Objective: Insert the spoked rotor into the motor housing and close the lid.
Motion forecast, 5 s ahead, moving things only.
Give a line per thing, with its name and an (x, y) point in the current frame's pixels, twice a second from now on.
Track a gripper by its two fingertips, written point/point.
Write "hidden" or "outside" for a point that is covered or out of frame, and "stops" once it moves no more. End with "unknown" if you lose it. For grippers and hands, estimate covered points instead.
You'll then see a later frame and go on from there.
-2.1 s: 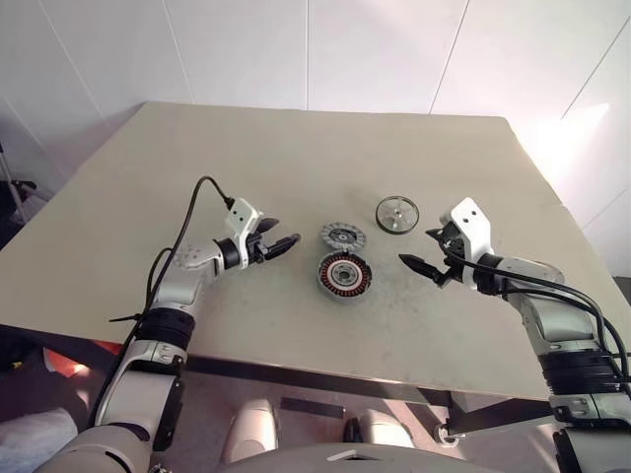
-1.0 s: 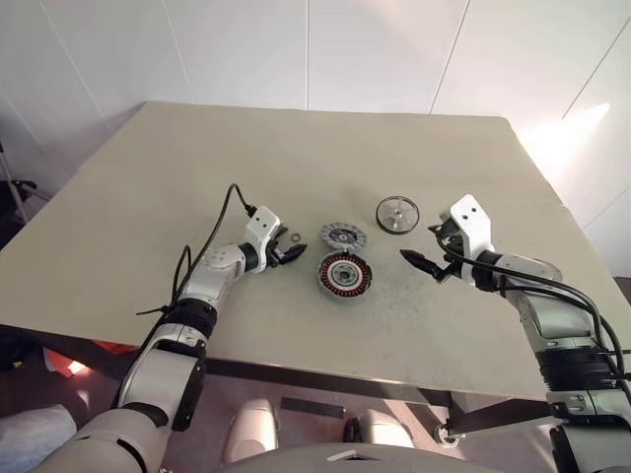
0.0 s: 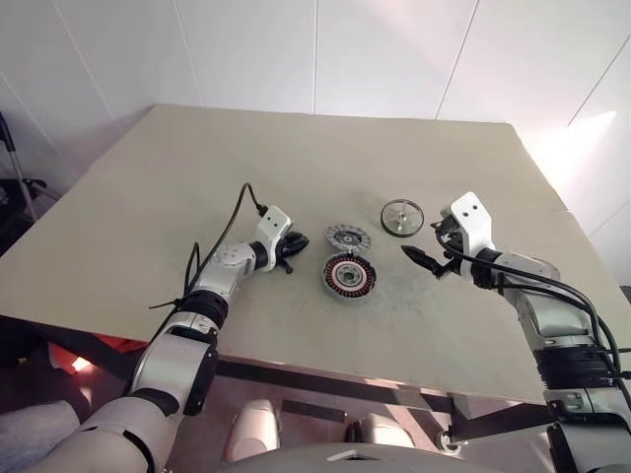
small metal ring: (302, 239) (321, 219) (360, 255) (351, 274) stops
left gripper: (303, 235)/(310, 240) (322, 214)/(328, 218) (362, 249)/(367, 255) (354, 263)/(358, 274) (347, 246)/(354, 264) (309, 210)/(322, 221) (293, 206)/(307, 215) (291, 210)/(304, 219) (288, 213)/(302, 221) stops
right gripper: (401, 246)/(430, 225) (400, 247)/(430, 227) (404, 251)/(435, 233) (404, 250)/(434, 232) (398, 250)/(428, 231) (376, 261)/(391, 248) (356, 271)/(362, 265) (344, 272)/(349, 267) (343, 268)/(347, 263) (341, 265)/(345, 260) (343, 255)/(348, 251)

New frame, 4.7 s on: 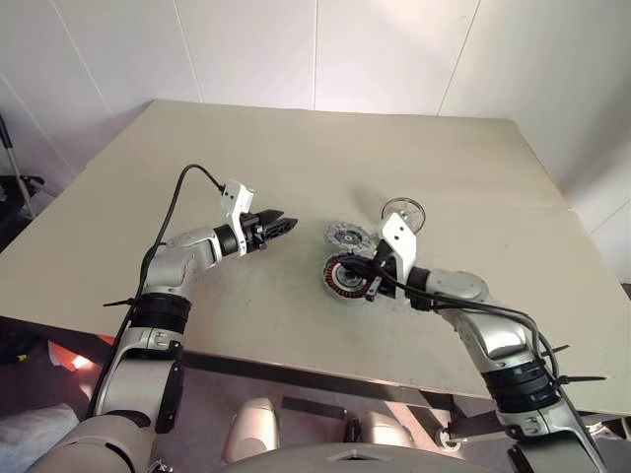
left gripper: (285, 212)/(299, 220) (283, 216)/(297, 224) (286, 216)/(300, 224) (283, 215)/(297, 223) (280, 214)/(294, 222) (280, 214)/(294, 222) (281, 216)/(294, 223) (279, 220)/(293, 227) stops
right gripper: (337, 260)/(341, 256) (347, 252)/(352, 248) (344, 261)/(348, 257) (344, 254)/(349, 250) (343, 259)/(347, 255) (372, 244)/(373, 237) (420, 202)/(425, 195) (419, 198)/(435, 195) (411, 205)/(423, 201) (403, 212)/(412, 207) (402, 214)/(409, 209)

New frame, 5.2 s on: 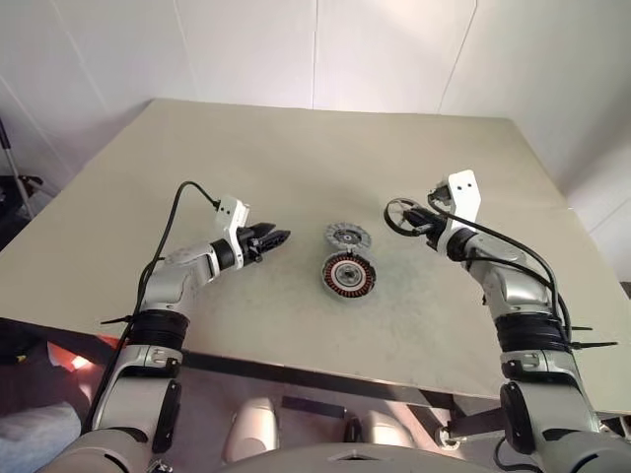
spoked rotor: (404, 217) (367, 258) (357, 268) (350, 273) (349, 274) (348, 274) (347, 275) (348, 276) (348, 276) (349, 271) (353, 249)
motor housing with copper coils: (349, 277) (349, 277) (349, 277) (349, 277) (349, 277) (348, 278) (347, 279) (347, 279) (347, 279) (348, 275) (352, 254)
round gray lid: (348, 236) (348, 236) (348, 236) (348, 236) (348, 236) (348, 237) (347, 238) (347, 238) (347, 238) (348, 234) (352, 211)
left gripper: (276, 225)/(291, 233) (282, 226)/(297, 234) (281, 230)/(295, 238) (280, 231)/(295, 238) (282, 231)/(296, 238) (281, 233)/(296, 241) (280, 234)/(294, 242) (281, 236)/(296, 242) (281, 236)/(295, 243) stops
right gripper: (402, 215)/(409, 209) (366, 254)/(373, 248) (354, 264)/(361, 257) (348, 269)/(355, 261) (342, 250)/(357, 234) (346, 249)/(355, 240) (347, 265)/(352, 258) (345, 264)/(352, 257) (342, 272)/(351, 260) (345, 271)/(353, 260) (352, 245)/(359, 237)

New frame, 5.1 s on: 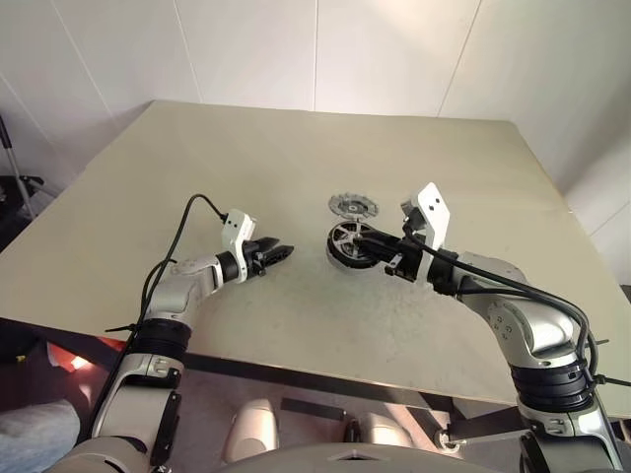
spoked rotor: (354, 244) (352, 264) (350, 272) (350, 272) (349, 274) (349, 274) (348, 274) (348, 274) (348, 273) (349, 269) (350, 263)
motor housing with copper coils: (353, 249) (352, 268) (350, 275) (349, 275) (348, 276) (348, 276) (348, 276) (348, 276) (348, 275) (349, 272) (350, 266)
round gray lid: (353, 206) (351, 230) (351, 236) (350, 236) (347, 236) (344, 236) (343, 236) (343, 236) (344, 235) (355, 235) (374, 236)
right gripper: (353, 240)/(360, 233) (349, 261)/(356, 252) (347, 272)/(354, 263) (346, 271)/(356, 260) (343, 268)/(360, 253) (346, 261)/(357, 250) (349, 252)/(354, 246) (385, 264)/(385, 250) (388, 286)/(384, 267) (375, 289)/(371, 271) (367, 287)/(365, 270)

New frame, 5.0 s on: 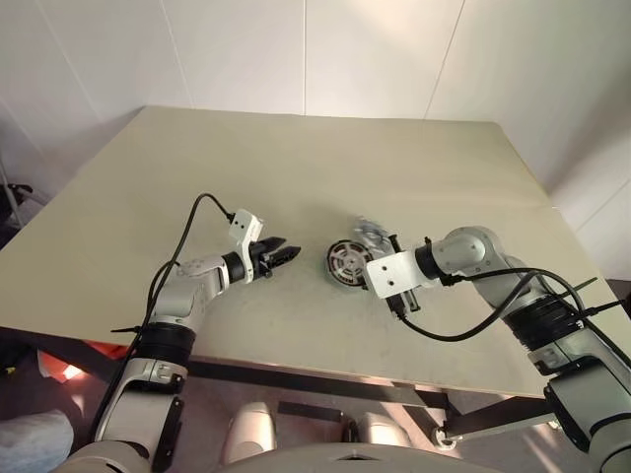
spoked rotor: (350, 263) (346, 259) (339, 253) (334, 253) stops
motor housing with copper coils: (350, 266) (346, 262) (338, 257) (333, 256) stops
round gray lid: (374, 236) (392, 245) (386, 256) (382, 260) (380, 264) (380, 264) (381, 263) (382, 259) (382, 245) (358, 249) (335, 252)
left gripper: (287, 239)/(302, 247) (286, 241)/(300, 250) (286, 243)/(300, 252) (286, 244)/(300, 252) (288, 243)/(302, 251) (292, 244)/(306, 253) (296, 246)/(309, 256) (292, 245)/(306, 255) (295, 245)/(308, 256) (280, 242)/(294, 252) (265, 239)/(280, 247)
right gripper: (367, 287)/(365, 270) (353, 282)/(357, 263) (337, 275)/(348, 252) (325, 260)/(342, 239) (316, 243)/(340, 226) (347, 257)/(364, 256) (375, 279)/(383, 288) (367, 257)/(380, 274) (355, 230)/(367, 246) (332, 230)/(351, 233) (309, 231)/(335, 220)

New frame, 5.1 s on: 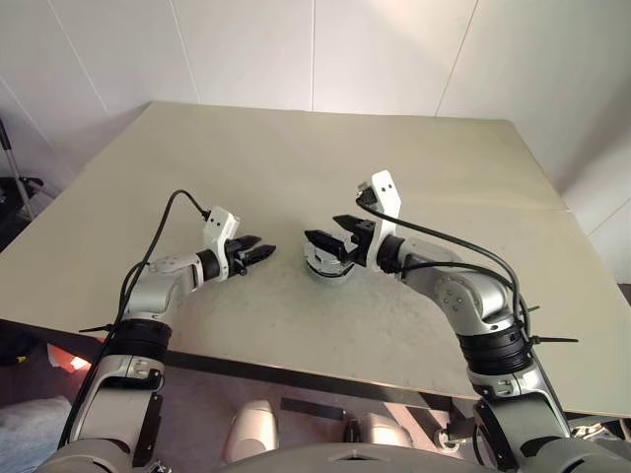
right gripper: (305, 232)/(332, 218) (309, 246)/(334, 228) (315, 252)/(337, 233) (317, 255)/(338, 236) (318, 258)/(339, 238) (318, 251)/(339, 232) (321, 252)/(342, 233) stops

